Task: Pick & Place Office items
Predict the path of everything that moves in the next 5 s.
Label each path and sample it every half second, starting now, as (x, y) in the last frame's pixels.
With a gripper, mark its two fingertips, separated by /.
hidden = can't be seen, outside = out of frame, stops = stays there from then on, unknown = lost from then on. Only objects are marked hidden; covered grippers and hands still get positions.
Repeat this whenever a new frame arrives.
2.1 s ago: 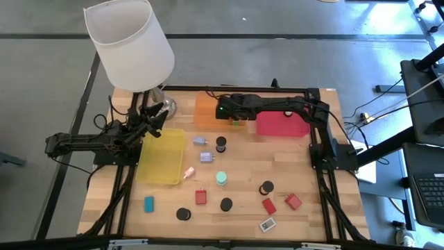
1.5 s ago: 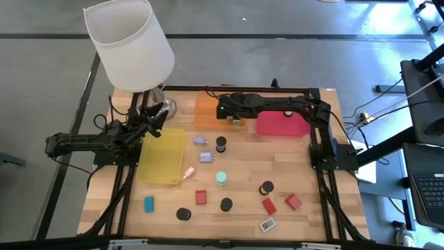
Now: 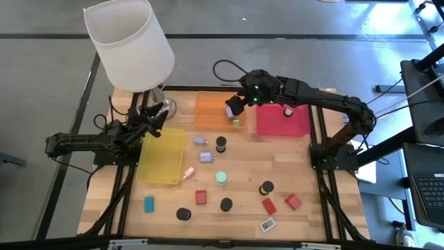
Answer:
robot's right gripper: (226, 102)/(237, 94) (246, 126)/(256, 111) (260, 158)/(270, 143) (260, 175)/(271, 164) (258, 185)/(268, 174) (257, 192)/(268, 181) (261, 195)/(269, 186) (260, 192)/(267, 185) (271, 170)/(278, 163) (288, 131)/(297, 127) (291, 121)/(301, 118)

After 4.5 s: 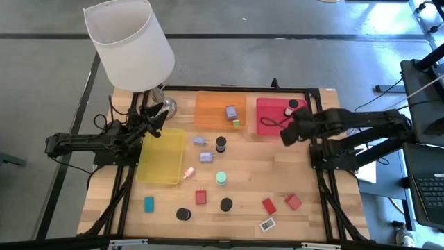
robot's right gripper: (288, 131)/(297, 127) (291, 121)/(301, 118) (288, 123)/(298, 121) (288, 120)/(298, 118) (287, 118)/(298, 117) (288, 116)/(301, 114) (285, 135)/(295, 130) (283, 176)/(293, 172) (288, 199)/(298, 194) (289, 204)/(299, 198) (287, 202)/(296, 195)

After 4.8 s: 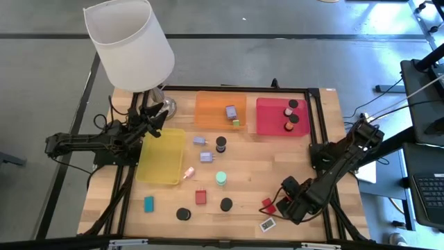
red charger: (293, 201) hidden hidden (273, 185) (249, 163) (236, 137) (234, 129) (234, 122) (233, 120) stops
robot's left gripper: (164, 103)/(168, 111) (164, 103)/(168, 111) (164, 103)/(168, 111) (164, 103)/(168, 111) (164, 103)/(167, 109) (177, 119)/(178, 129) (195, 126)/(199, 139) (213, 125)/(223, 136) (226, 121)/(235, 131) (229, 117)/(238, 127) (230, 118)/(236, 124)
robot's right gripper: (287, 202)/(296, 195) (287, 202)/(296, 195) (287, 201)/(294, 195) (268, 184)/(274, 178) (242, 162)/(248, 158) (233, 134)/(238, 130) (233, 126)/(238, 123) (233, 118)/(240, 114) (229, 123)/(234, 116) stops

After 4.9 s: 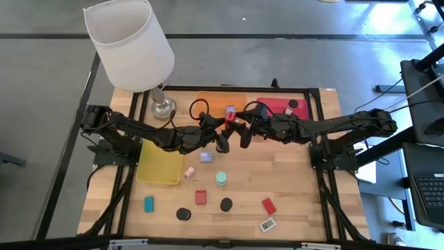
red charger: (230, 119) (230, 116) (228, 111) (230, 112) hidden hidden hidden (212, 117) stops
robot's left gripper: (230, 118)/(237, 125) (229, 114)/(235, 121) (228, 109)/(232, 115) (229, 109)/(233, 114) (218, 101)/(223, 104) (212, 114)/(217, 116) (209, 114)/(214, 116) (212, 110)/(219, 113) (220, 116)/(224, 123) (216, 141)/(218, 150) (209, 149)/(211, 158)
robot's right gripper: (228, 122)/(233, 115) (229, 117)/(234, 113) (229, 111)/(234, 109) (228, 109)/(235, 107) (232, 116)/(241, 112) (235, 120)/(243, 116) (235, 120)/(244, 116) (234, 122)/(243, 117) (235, 138)/(241, 129) (235, 154)/(237, 137) (222, 153)/(225, 136)

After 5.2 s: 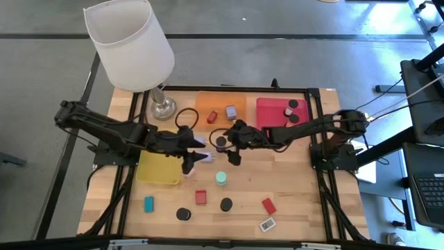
gray thread spool: (221, 144) (221, 144) (221, 144) (219, 144) (221, 139) (236, 122) (262, 109) (270, 107) (268, 108) (265, 107) (260, 106)
robot's left gripper: (205, 146)/(208, 155) (202, 143)/(205, 153) (202, 142)/(205, 151) (202, 142)/(205, 151) (202, 142)/(205, 151) (202, 142)/(205, 151) (202, 141)/(205, 151) stops
robot's right gripper: (220, 151)/(223, 135) (218, 148)/(223, 133) (218, 149)/(222, 138) (217, 145)/(220, 139) (218, 141)/(221, 135) (232, 124)/(236, 118) (263, 107)/(269, 103) (267, 105)/(273, 103) (265, 105)/(272, 103) (261, 105)/(268, 104) (257, 104)/(265, 101)

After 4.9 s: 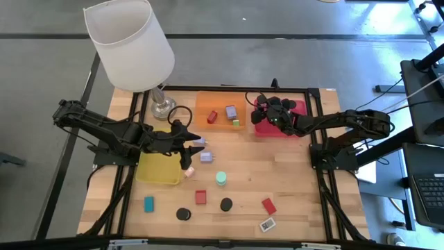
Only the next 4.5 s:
robot's left gripper: (201, 138)/(204, 147) (201, 138)/(205, 147) (201, 138)/(204, 147) (201, 138)/(204, 147) (201, 138)/(204, 148) (202, 143)/(204, 153) (209, 157)/(210, 168) (214, 164)/(214, 178) stops
robot's right gripper: (257, 103)/(264, 100) (261, 106)/(268, 104) (262, 108)/(269, 106) (261, 109)/(268, 107) (259, 109)/(270, 106) (257, 114)/(267, 109) (257, 143)/(262, 132) (248, 154)/(252, 140) (228, 179)/(226, 164) (224, 182)/(222, 166)

